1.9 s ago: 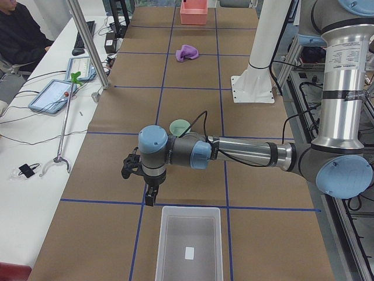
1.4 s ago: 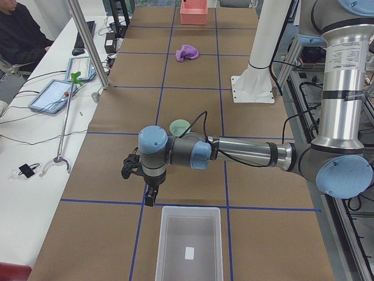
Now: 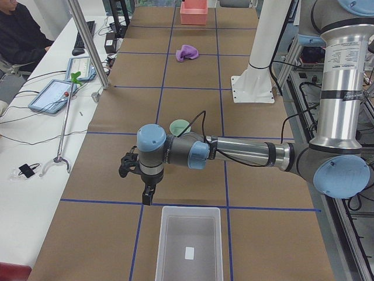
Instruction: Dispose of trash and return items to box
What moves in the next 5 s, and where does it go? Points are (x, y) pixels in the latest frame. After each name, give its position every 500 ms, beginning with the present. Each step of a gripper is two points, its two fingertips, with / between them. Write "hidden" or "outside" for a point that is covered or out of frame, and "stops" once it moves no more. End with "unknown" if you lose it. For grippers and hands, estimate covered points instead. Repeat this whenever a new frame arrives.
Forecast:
yellow cup: hidden (156, 155) (156, 155) (156, 155) (156, 155) (156, 155) (156, 155) hidden hidden hidden (131, 182)
robot's left gripper: (149, 203)/(156, 183) (145, 192)/(149, 172) (151, 173)/(150, 155) (157, 168)/(155, 151) (157, 165)/(155, 150) (157, 164)/(156, 151) (160, 162)/(159, 154) (159, 154)/(159, 154) (150, 149)/(150, 148) (141, 159)/(141, 158) (133, 184)/(133, 183)
robot's right gripper: outside outside outside outside (183, 0)/outside (182, 1)/outside (183, 2)/outside (182, 3)/outside (185, 16)/(184, 12) (186, 33)/(185, 28) (186, 46)/(184, 41)

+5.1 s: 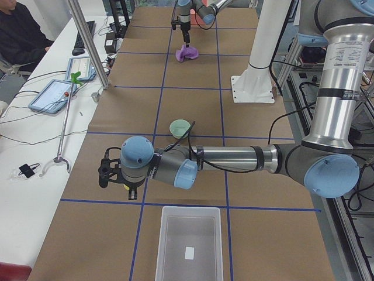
yellow cup: (131, 182) (132, 202) (149, 216) (167, 229) hidden hidden hidden (193, 230) stops
purple cloth: (187, 53) (187, 53) (186, 49) (184, 45) (183, 38) (183, 30) (183, 23) (184, 17) (186, 12) (189, 8) (191, 4)
robot's left gripper: (132, 188)/(132, 187) (132, 210)/(132, 209) (142, 232)/(142, 231) (165, 239)/(165, 238) (182, 238)/(182, 238) (190, 236)/(190, 236) (193, 236)/(193, 236) (192, 240)/(193, 227) (175, 234)/(180, 212) (160, 195)/(162, 174) (162, 160)/(161, 141)
robot's right gripper: (186, 48)/(184, 42) (186, 52)/(184, 48) (184, 50)/(184, 50) (181, 42)/(181, 42) (181, 32)/(181, 32) (180, 25)/(180, 24) (180, 19)/(180, 19) (182, 13)/(182, 13) (183, 3)/(183, 3) outside outside

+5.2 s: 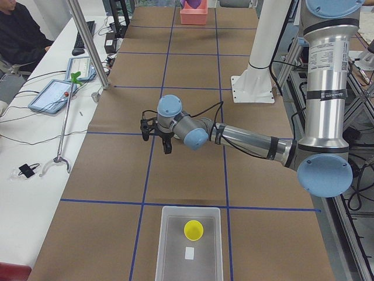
pale green bowl: (180, 129) (180, 129) (180, 129) (180, 126) (181, 120) (177, 123) (161, 142) (146, 162) (156, 193) (170, 226) (182, 248)
purple cloth: (192, 2) (193, 2) (193, 1) (193, 0) (194, 0) (194, 1) (194, 6) (194, 10) stops
robot's left gripper: (166, 152)/(163, 134) (175, 142)/(172, 128) (181, 140)/(178, 127) (183, 143)/(180, 131) (184, 133)/(184, 132) (182, 123)/(182, 122) (163, 132)/(163, 132) (145, 171)/(145, 171) (147, 213)/(147, 212) (170, 251)/(170, 250) (185, 270)/(185, 269)

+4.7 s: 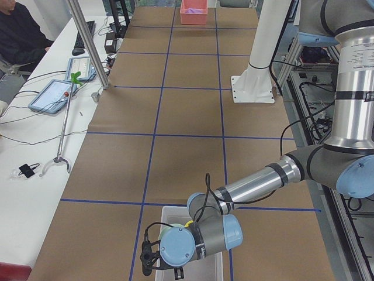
pale green bowl: (175, 238) (184, 253) (188, 262) (191, 269) stops
robot's left gripper: (177, 259)/(177, 258) (189, 275)/(189, 275) outside/(189, 272) (160, 264)/(162, 236) (137, 206)/(144, 182) (142, 183)/(149, 163) (154, 192)/(160, 172) (158, 198)/(163, 177) stops
robot's right gripper: outside outside outside outside outside outside stops

